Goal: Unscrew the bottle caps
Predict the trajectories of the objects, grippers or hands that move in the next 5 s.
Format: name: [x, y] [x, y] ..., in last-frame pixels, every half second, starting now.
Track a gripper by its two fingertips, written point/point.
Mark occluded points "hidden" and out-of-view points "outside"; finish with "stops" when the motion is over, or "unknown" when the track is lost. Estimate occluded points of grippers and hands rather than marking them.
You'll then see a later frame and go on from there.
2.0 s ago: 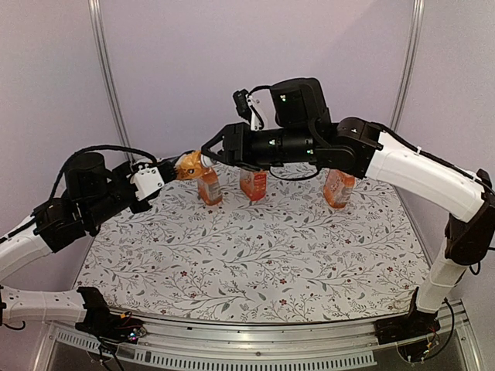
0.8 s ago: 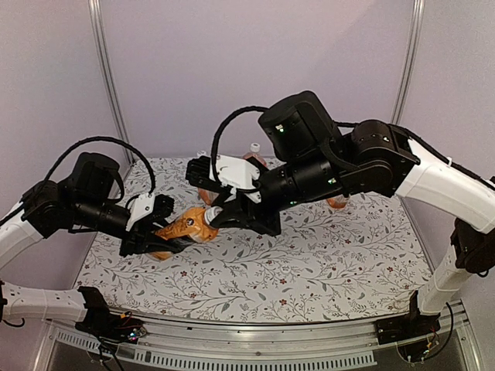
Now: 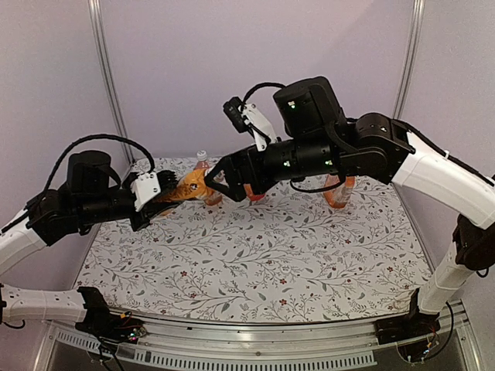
orange bottle with dark label: [182, 192] [181, 186] [180, 188] [181, 219] [182, 238] [188, 203] [190, 202] [191, 231] [191, 252] [193, 229] [195, 198]
white bottle cap: [214, 175] [211, 169] [210, 172] [212, 204] [214, 220] [218, 187] [221, 186] [223, 217] [223, 237] [226, 212] [224, 184]
robot's left gripper: [173, 191]/[176, 203] [169, 184]/[173, 195] [169, 188]/[173, 199] [174, 248]/[172, 259] [177, 243]/[176, 253] [179, 206]/[182, 214] [178, 197]/[181, 204] [185, 241]/[185, 249] [187, 257]/[185, 265] [187, 228]/[187, 235] [183, 199]/[185, 206]
robot's right gripper: [207, 181]/[237, 166] [205, 169]/[224, 168] [207, 176]/[214, 175] [216, 240]/[214, 228] [223, 255]/[215, 201] [214, 186]/[239, 168] [214, 184]/[221, 183] [224, 235]/[227, 225] [231, 252]/[226, 239] [234, 248]/[233, 192] [221, 175]/[245, 166]

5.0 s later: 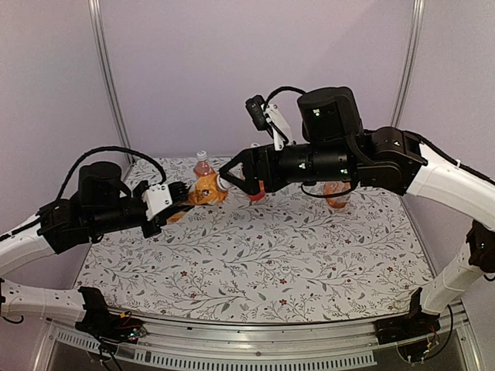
orange bottle with dark label: [195, 196] [195, 196] [195, 207] [196, 210] [197, 214] [198, 215] [197, 206] [195, 211] [193, 238] [193, 254] [192, 247]
white bottle cap: [224, 182] [224, 182] [225, 193] [227, 196] [229, 199] [230, 200] [226, 191] [224, 196] [236, 220] [259, 229] [263, 228]
robot's left gripper: [183, 199]/[186, 206] [183, 199]/[185, 205] [185, 210]/[187, 217] [190, 247]/[189, 254] [190, 246]/[190, 253] [189, 218]/[190, 224] [185, 206]/[187, 212] [184, 208]/[186, 214] [188, 245]/[188, 252] [187, 264]/[186, 270] [186, 260]/[185, 266]
robot's right gripper: [221, 174]/[244, 166] [219, 179]/[232, 179] [224, 196]/[230, 193] [236, 236]/[234, 225] [243, 249]/[234, 211] [228, 208]/[247, 174] [220, 183]/[236, 182] [221, 188]/[229, 187] [231, 232]/[232, 222] [260, 229]/[256, 216] [276, 241]/[272, 229]

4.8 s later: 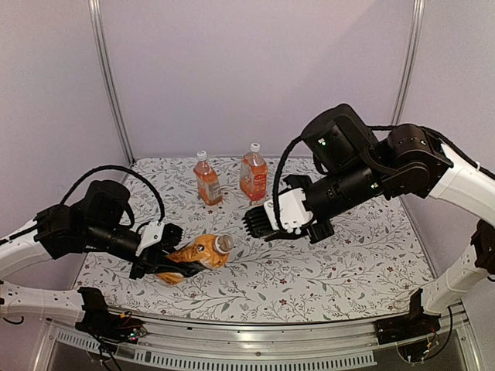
orange bottle with dark label: [193, 257] [190, 233] [189, 226] [191, 217] [195, 206] [200, 197] [203, 193] [274, 204] [343, 214] [342, 210] [342, 207]
white bottle cap: [263, 228] hidden hidden hidden [285, 294] stops
robot's left gripper: [186, 263]/[185, 269] [184, 241]/[185, 247] [182, 236]/[183, 241] [186, 232]/[186, 237] [190, 219]/[190, 226] [201, 207]/[200, 214] [202, 209]/[201, 216] [194, 195]/[198, 240] [188, 194]/[195, 237] stops
robot's right gripper: [266, 238]/[261, 226] [281, 240]/[283, 230] [285, 287]/[291, 282] [275, 298]/[297, 284] [260, 239]/[287, 215] [212, 163]/[228, 123] [200, 174]/[203, 160] [255, 168]/[264, 160] [341, 191]/[350, 189] [343, 185]/[351, 185] [337, 189]/[363, 189]

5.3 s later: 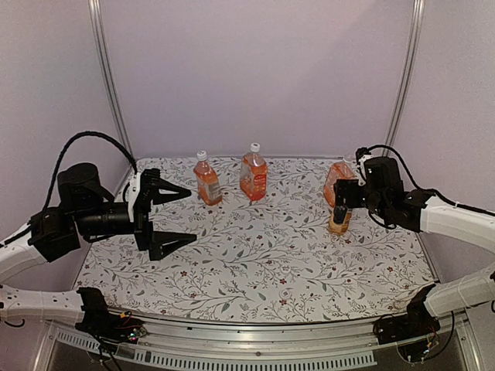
wide clear bottle with red-orange label: [253, 175] [253, 175] [253, 175] [253, 175] [251, 175] [253, 181] [222, 194] [195, 204] [187, 198] [179, 180] [177, 178]
white bottle cap with printed top: [255, 148] [255, 148] [255, 148] hidden [250, 148] [251, 152] [225, 156] [202, 161] [199, 159] [203, 154] [208, 164]
robot's left gripper: [189, 193]/[195, 236] [166, 184]/[183, 213] [125, 194]/[151, 199] [121, 209]/[147, 213] [125, 208]/[149, 212] [129, 207]/[152, 214] [155, 196]/[162, 223] [181, 205]/[176, 239] [183, 210]/[182, 223] [168, 182]/[174, 196] [166, 179]/[171, 193]
robot's right gripper: [335, 186]/[364, 186] [343, 164]/[374, 162] [306, 113]/[336, 109] [242, 151]/[268, 143] [245, 172]/[263, 165] [251, 174]/[261, 170] [233, 166]/[241, 155] [204, 208]/[207, 191] [197, 205]/[205, 177] [213, 169]/[237, 151] [204, 158]/[226, 150]

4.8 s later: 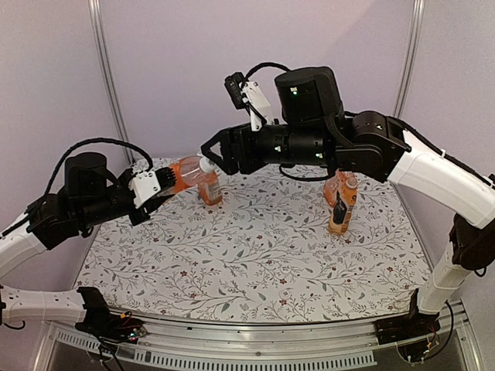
wide clear bottle with red-orange label: [177, 178] [178, 178] [178, 179] [185, 240] [189, 230] [184, 195] [183, 189] [181, 190] [187, 237] [189, 237] [188, 202]
white bottle cap with printed top: [207, 164] [209, 165] [208, 166] [210, 220] [213, 206] [212, 177] [211, 173] [210, 176] [212, 218] [207, 213] [212, 178]
robot's left gripper: [166, 180]/[172, 194] [166, 179]/[172, 194] [167, 182]/[172, 196] [177, 245]/[174, 260] [181, 235]/[179, 250] [173, 195]/[178, 209] [171, 192]/[176, 206] [172, 193]/[177, 207] [179, 239]/[178, 254] [180, 248]/[177, 263] [178, 200]/[182, 214]
robot's right gripper: [204, 150]/[228, 141] [205, 164]/[222, 159] [205, 169]/[213, 166] [212, 231]/[211, 218] [221, 243]/[219, 196] [209, 198]/[237, 173] [209, 169]/[231, 162] [209, 176]/[213, 174] [209, 224]/[212, 216] [218, 257]/[215, 210] [218, 187]/[249, 168]

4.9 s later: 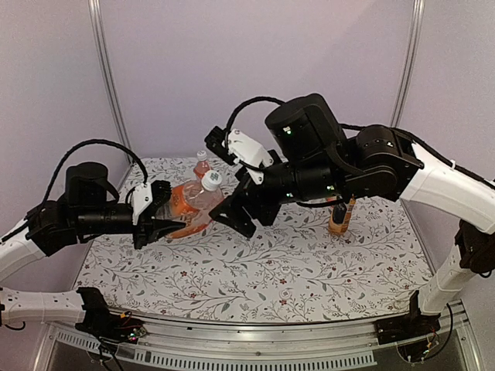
wide clear bottle with red-orange label: [189, 207] [187, 190] [187, 207] [187, 238] [188, 240] [189, 224] [189, 207] [188, 203] [193, 241] [198, 246] [197, 219]
white bottle cap with printed top: [212, 180] [214, 172] [215, 192] [215, 223] [216, 229] [217, 212] [218, 196] [217, 192] [218, 228] [221, 229] [222, 202]
robot's left gripper: [181, 210]/[184, 225] [172, 187]/[178, 201] [173, 187]/[178, 201] [179, 238]/[179, 253] [182, 245]/[179, 261] [178, 205]/[182, 220] [178, 204]/[182, 219] [178, 203]/[182, 217] [184, 243]/[184, 258] [190, 256]/[187, 271] [189, 219]/[191, 234]
robot's right gripper: [213, 213]/[238, 176] [214, 171]/[247, 165] [211, 173]/[220, 172] [214, 231]/[217, 221] [220, 258]/[222, 208] [212, 192]/[238, 177] [210, 188]/[227, 182] [216, 195]/[223, 193] [218, 234]/[221, 227] [230, 258]/[224, 215] [216, 198]/[243, 171]

